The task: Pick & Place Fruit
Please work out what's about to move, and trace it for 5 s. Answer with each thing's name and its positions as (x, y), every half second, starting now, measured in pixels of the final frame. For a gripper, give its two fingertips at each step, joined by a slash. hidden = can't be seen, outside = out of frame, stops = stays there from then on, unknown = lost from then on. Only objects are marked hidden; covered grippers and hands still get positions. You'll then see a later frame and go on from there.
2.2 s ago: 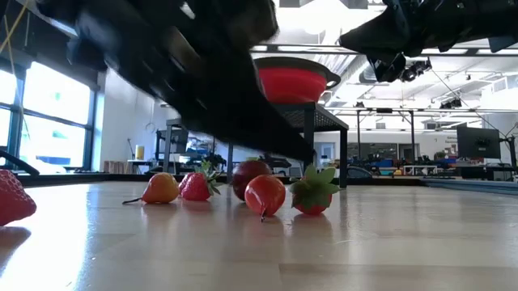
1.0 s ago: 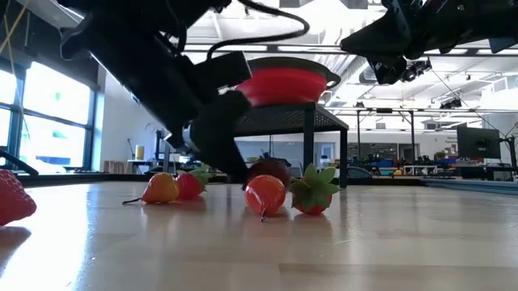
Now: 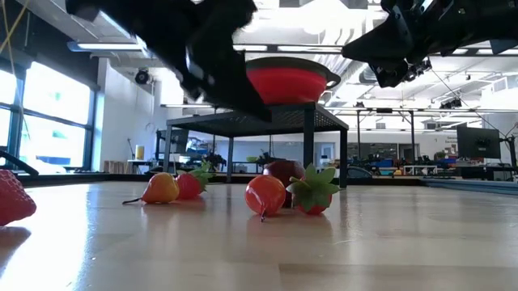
robot's left gripper: (270, 118)/(270, 118) (243, 116)/(243, 116) (202, 95)/(202, 95) (157, 71)/(157, 71) (132, 54)/(132, 54) (124, 47)/(124, 47) (123, 52)/(123, 52) stops
robot's right gripper: (342, 51)/(342, 51) (342, 53)/(342, 53) (341, 52)/(341, 52) (329, 33)/(329, 33) (292, 33)/(292, 33) (268, 67)/(268, 68) (265, 81)/(265, 81) (246, 70)/(245, 71) (247, 78)/(246, 101) (252, 112)/(255, 129) (277, 159)/(280, 162)

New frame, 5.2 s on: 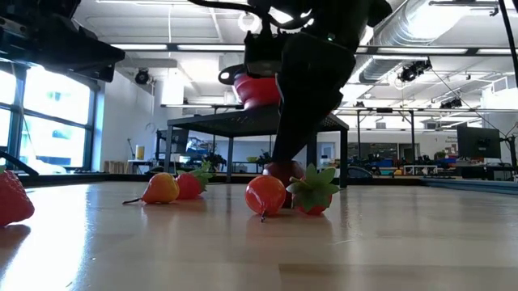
dark red pomegranate: (284, 184) (284, 184) (283, 183) (283, 183) (284, 180) (276, 103) (278, 1) (281, 1) (286, 25) hidden hidden
strawberry with green leaves: (312, 192) (312, 192) (333, 192) stops
robot's right gripper: (274, 161)/(277, 167) (272, 166)/(277, 172) (279, 192)/(281, 192) (275, 190)/(277, 191) (275, 190)/(276, 191) (265, 110)/(268, 123) outside/(276, 2) outside (276, 22)/(285, 33) (280, 52)/(290, 61) (272, 82)/(282, 87)

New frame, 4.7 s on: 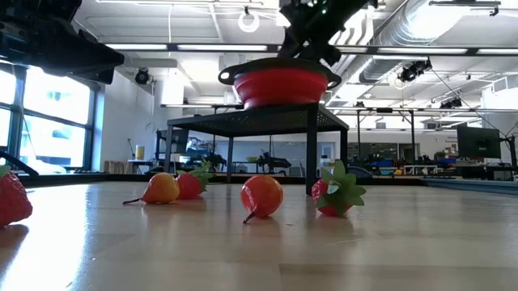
robot's left gripper: (121, 58)/(121, 58) (121, 58)/(121, 58) (121, 58)/(121, 58) (121, 58)/(121, 58) (121, 58)/(121, 58) (121, 58)/(121, 58) (123, 47)/(123, 47) (126, 27)/(126, 27) (125, 26)/(125, 26) (126, 30)/(126, 30) (126, 31)/(126, 31)
robot's right gripper: (276, 66)/(286, 73) (272, 82)/(282, 88) (269, 73)/(284, 79) (272, 16)/(281, 31) outside outside outside outside outside outside/(251, 18) (315, 106)/(284, 114)

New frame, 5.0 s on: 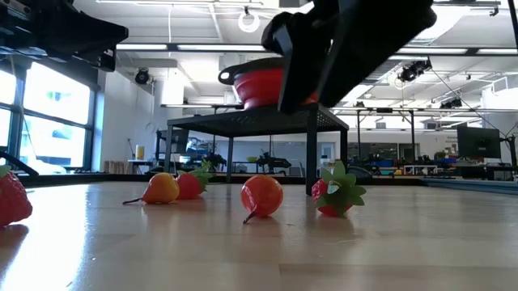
strawberry with green leaves: (337, 192) (337, 192) (337, 192) (337, 192) (337, 192) (337, 192) (330, 188) (316, 177) (282, 96) (264, 31) (259, 15)
robot's right gripper: (315, 106)/(284, 114) (351, 155)/(301, 146) (345, 171)/(305, 158) (337, 200)/(301, 185) (331, 199)/(307, 188) (328, 197)/(314, 191) (321, 194)/(319, 193) (308, 188)/(308, 188) (266, 80)/(266, 80) outside outside

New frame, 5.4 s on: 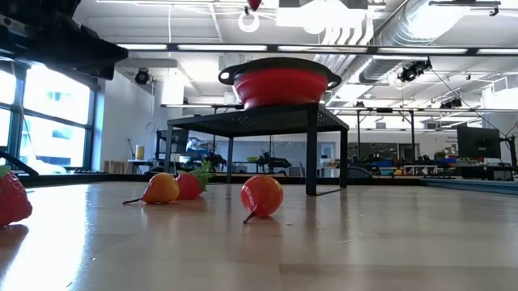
robot's left gripper: (125, 52)/(125, 52) (129, 54)/(129, 54) (141, 43)/(141, 43) (143, 46)/(143, 46) (142, 46)/(142, 46) (142, 46)/(142, 46) (142, 47)/(142, 47) (140, 52)/(140, 52) (137, 48)/(137, 48) (146, 56)/(146, 56) (167, 67)/(167, 67)
robot's right gripper: outside (252, 42)/(252, 42) (260, 62)/(260, 62) (259, 62)/(259, 63) (261, 48)/(265, 53) (288, 21)/(290, 26) (286, 35)/(286, 35) (297, 15)/(297, 16) (324, 7)/(324, 8) (340, 28)/(339, 28) (356, 22)/(356, 22)

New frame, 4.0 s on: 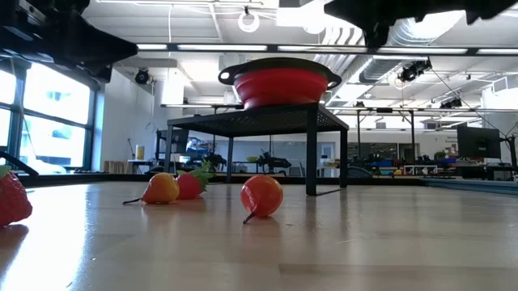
robot's left gripper: (137, 48)/(137, 48) (146, 56)/(146, 56) (167, 67)/(167, 67) (188, 102)/(188, 102) (196, 106)/(196, 106) (198, 112)/(202, 107) (205, 124)/(208, 119) (207, 147)/(211, 145) (214, 163)/(218, 161) (212, 176)/(217, 176) (207, 179)/(212, 180)
robot's right gripper: (324, 7)/(324, 8) (340, 28)/(339, 28) (356, 22)/(356, 22) (368, 31)/(368, 31) (371, 37)/(371, 37) (372, 34)/(372, 34) (372, 34)/(372, 34) (372, 36)/(372, 36) stops

